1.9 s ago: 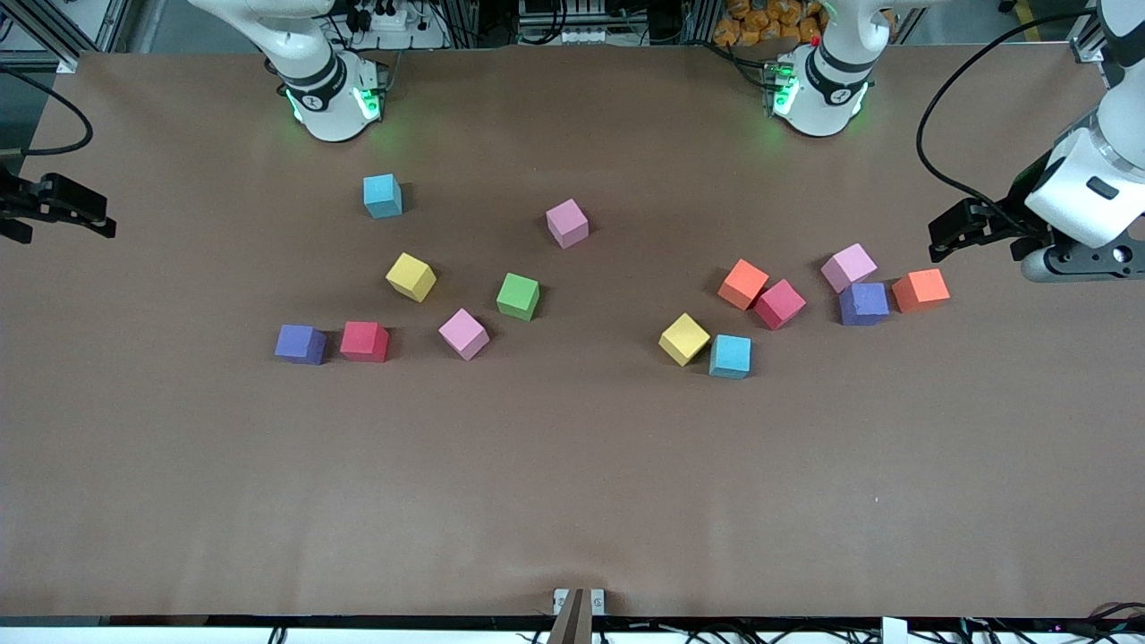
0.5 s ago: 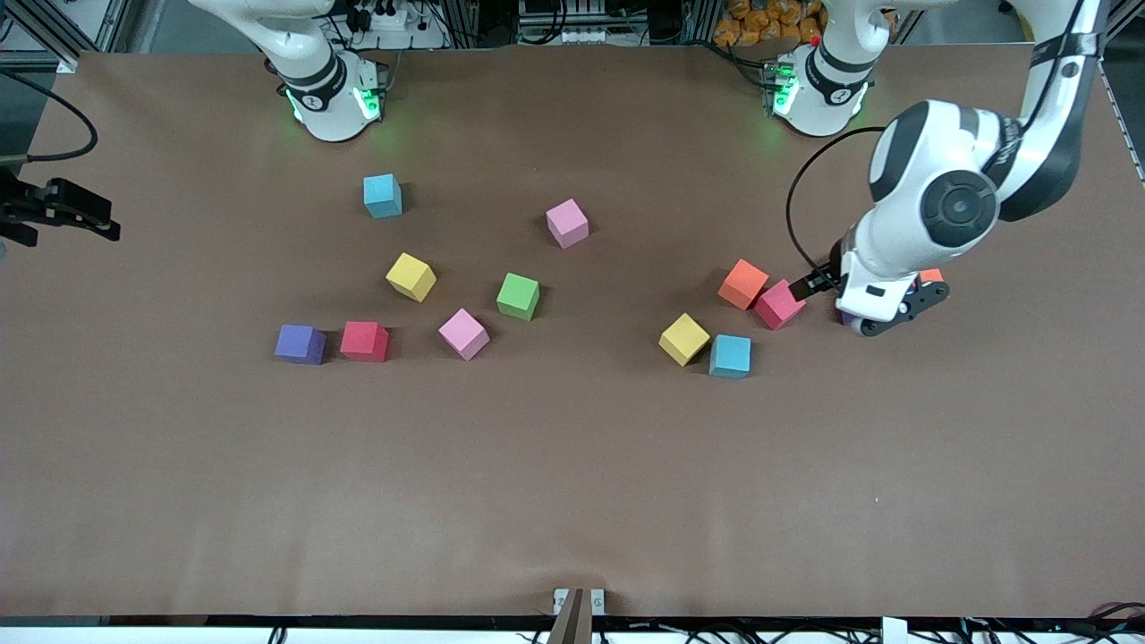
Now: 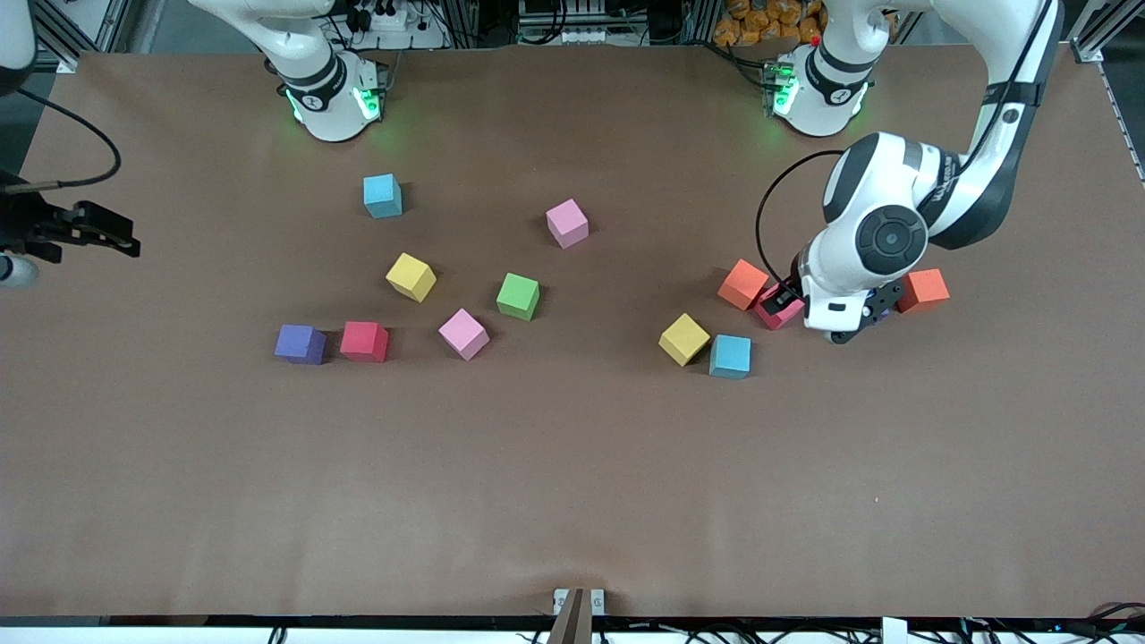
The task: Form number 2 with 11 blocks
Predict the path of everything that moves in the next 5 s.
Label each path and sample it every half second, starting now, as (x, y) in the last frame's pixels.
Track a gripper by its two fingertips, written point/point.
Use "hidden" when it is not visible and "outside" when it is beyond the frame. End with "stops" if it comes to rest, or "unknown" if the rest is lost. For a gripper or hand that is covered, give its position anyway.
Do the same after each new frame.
orange cube: (742, 283) (742, 283) (742, 283) (742, 283) (742, 283) (729, 284) (711, 285) (679, 274) hidden hidden hidden
robot's left gripper: (773, 300)/(813, 266) (764, 306)/(797, 268) (753, 306)/(781, 268) (738, 306)/(765, 269) (735, 303)/(760, 266) (733, 305)/(756, 271) (732, 306)/(754, 289) (664, 280)/(691, 273) (634, 229)/(663, 225) (592, 167)/(621, 164) (562, 149)/(589, 146)
robot's right gripper: (67, 258)/(139, 252) (111, 282)/(176, 276) (167, 306)/(224, 301) (200, 315)/(253, 310) (215, 318)/(265, 312) (236, 333)/(284, 327) (253, 344)/(300, 337) (260, 348)/(307, 341) (288, 348)/(335, 344) (285, 349)/(331, 345) (274, 348)/(320, 343)

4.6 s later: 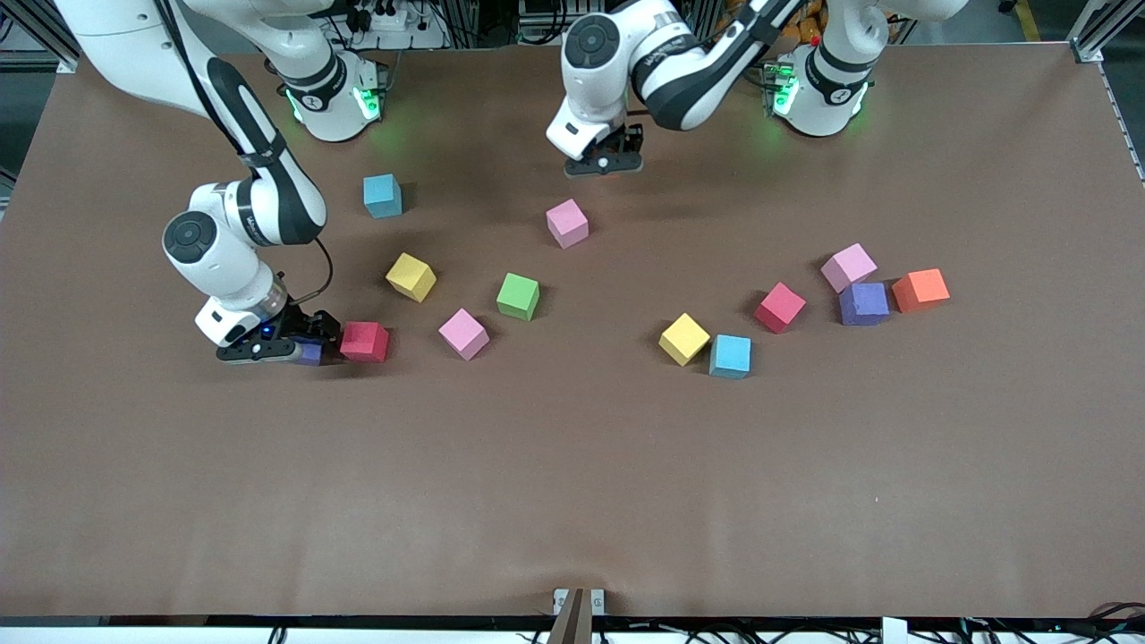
robot's left gripper: (588, 162)/(617, 159) (558, 152)/(586, 149) (547, 175)/(573, 172) (548, 177)/(574, 175) (550, 180)/(576, 179) (540, 184)/(578, 180) (527, 192)/(572, 185) (534, 209)/(577, 195) (536, 226)/(576, 208) (543, 227)/(581, 208) (557, 231)/(580, 218)
robot's right gripper: (284, 349)/(331, 345) (272, 348)/(318, 343) (271, 350)/(317, 345) (272, 355)/(318, 351) (271, 356)/(318, 352) (268, 352)/(315, 348) (244, 356)/(294, 353) (252, 355)/(302, 351) (250, 366)/(300, 361) (257, 367)/(304, 362) (268, 358)/(313, 354)

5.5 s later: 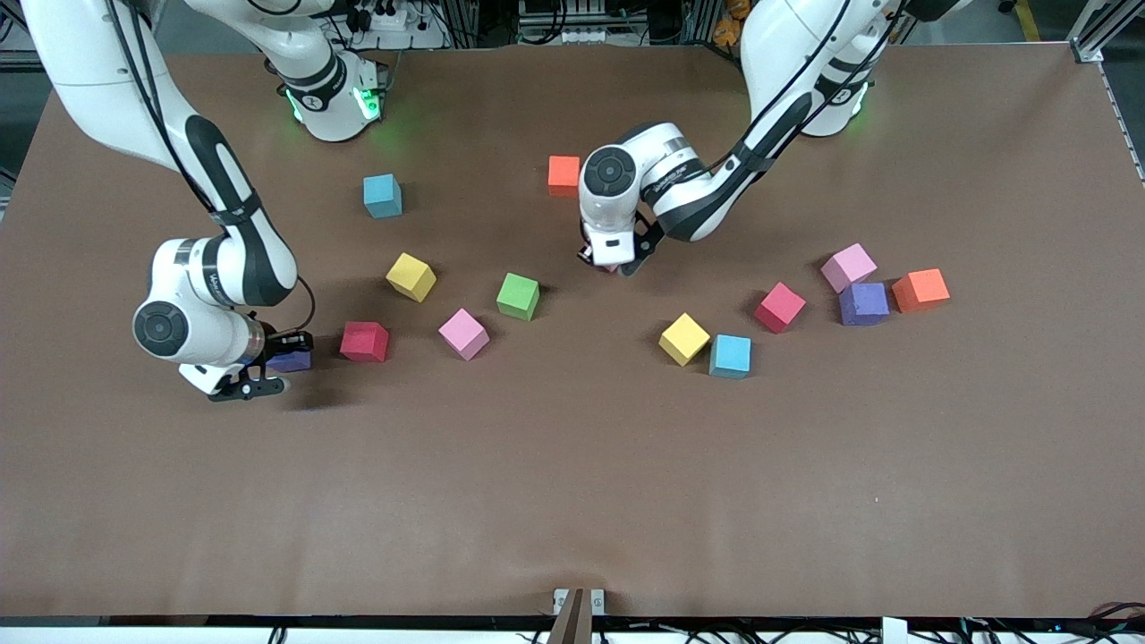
purple cube: (288, 352) (288, 347) (307, 331) (328, 311) (343, 291) (349, 278) (364, 271) (384, 265) (404, 260) stops
pink cube: (614, 252) (618, 231) (613, 210) (609, 192) (605, 180) (600, 176) stops
robot's left gripper: (597, 256)/(613, 236) (612, 242)/(620, 219) (609, 225)/(612, 200) (605, 202)/(604, 178) (603, 194)/(602, 170) (597, 187)/(597, 163) (595, 186)/(595, 163) (591, 191)/(591, 167) (590, 192)/(589, 165) (592, 199)/(591, 160) (583, 183)/(586, 144)
robot's right gripper: (276, 350)/(304, 346) (270, 347)/(298, 335) (289, 332)/(314, 312) (323, 311)/(345, 289) (330, 299)/(350, 276) (333, 290)/(352, 266) (351, 287)/(368, 261) (386, 276)/(399, 250) (392, 279)/(405, 252) stops

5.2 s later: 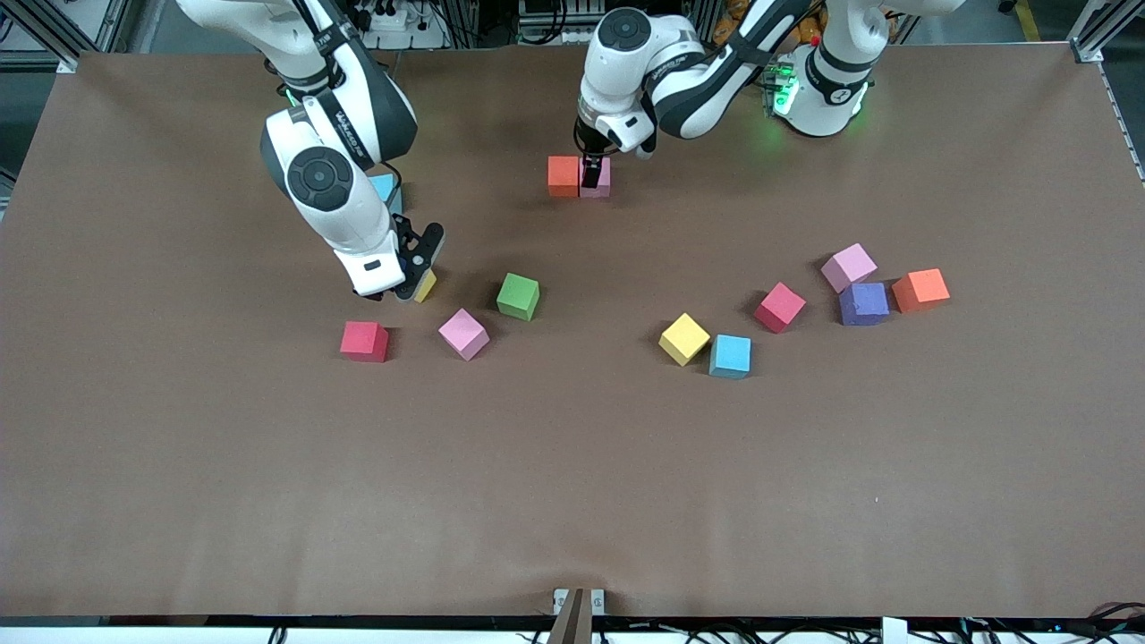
purple cube: (408, 259) (406, 261) (401, 264) (392, 265) (392, 267) (427, 262) (464, 236) (487, 215) (510, 194) (521, 184) (523, 180)
yellow cube: (683, 338) (683, 338) (683, 338) (683, 338) (683, 338) (684, 340) (689, 342) (705, 349) (720, 357) (738, 361) (758, 363)
robot's left gripper: (586, 185)/(588, 146) (613, 233)/(616, 192) (669, 319)/(681, 277) (681, 355)/(699, 313) (679, 359)/(703, 320) (671, 353)/(698, 316) (684, 356)/(705, 327) (696, 362)/(711, 341) (725, 375)/(743, 353) (748, 386)/(768, 365) (764, 385)/(786, 365)
robot's right gripper: (388, 287)/(402, 261) (387, 289)/(402, 262) (383, 292)/(398, 265) (378, 295)/(392, 268) (375, 297)/(386, 269) (416, 280)/(422, 251) (464, 251)/(463, 223) (506, 232)/(501, 206) (515, 210)/(511, 185) (516, 200)/(512, 175) (518, 195)/(516, 171)

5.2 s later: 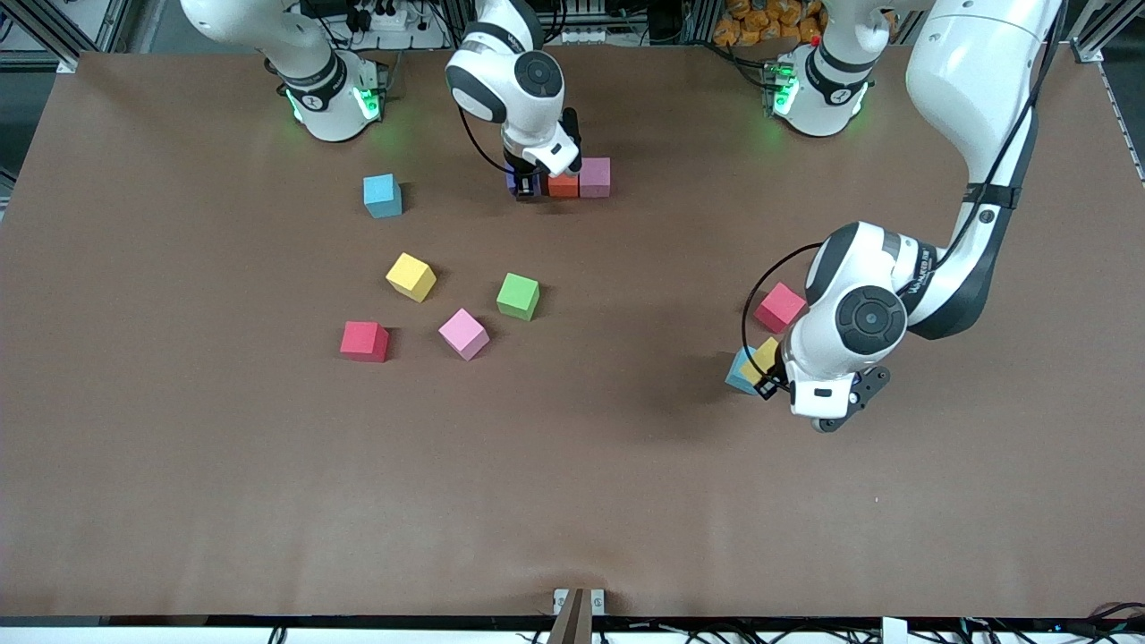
yellow cube: (764, 363) (771, 361) (775, 361) (778, 361) (778, 361) (778, 361) (778, 361) (778, 361) (778, 361) (744, 346) (705, 327)
robot's left gripper: (766, 384)/(788, 365) (774, 383)/(796, 363) (781, 384)/(802, 363) (780, 384)/(801, 363) (779, 383)/(800, 363) (779, 383)/(800, 363) (778, 383)/(799, 363) (778, 383)/(799, 363) (778, 383)/(799, 362) (766, 378)/(788, 358) (697, 345)/(723, 330)
robot's right gripper: (519, 195)/(517, 170) (519, 194)/(517, 170) (523, 196)/(521, 172) (527, 197)/(525, 172) (524, 190)/(523, 164) (523, 192)/(522, 166) (530, 195)/(529, 171) (529, 198)/(529, 166) (526, 198)/(530, 157) (517, 199)/(524, 156) (462, 268)/(488, 222)

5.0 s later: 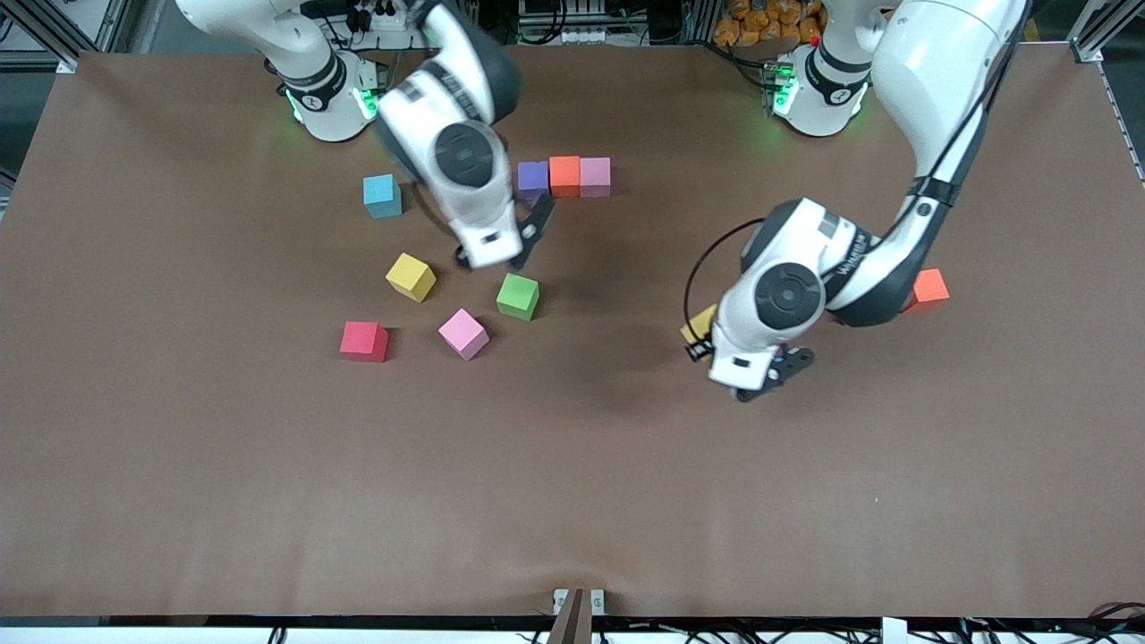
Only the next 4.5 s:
yellow cube: (705, 327) hidden hidden hidden hidden hidden hidden (599, 213) stops
robot's left gripper: (703, 348)/(728, 333) (632, 306)/(659, 297) (598, 266)/(625, 263) (587, 240)/(613, 240) (590, 225)/(615, 227) (587, 221)/(612, 223) stops
robot's right gripper: (471, 260)/(495, 215) (377, 339)/(416, 298) (425, 352)/(458, 313) (435, 351)/(468, 316) (449, 345)/(482, 313) (453, 347)/(478, 324) (445, 351)/(470, 334) stops

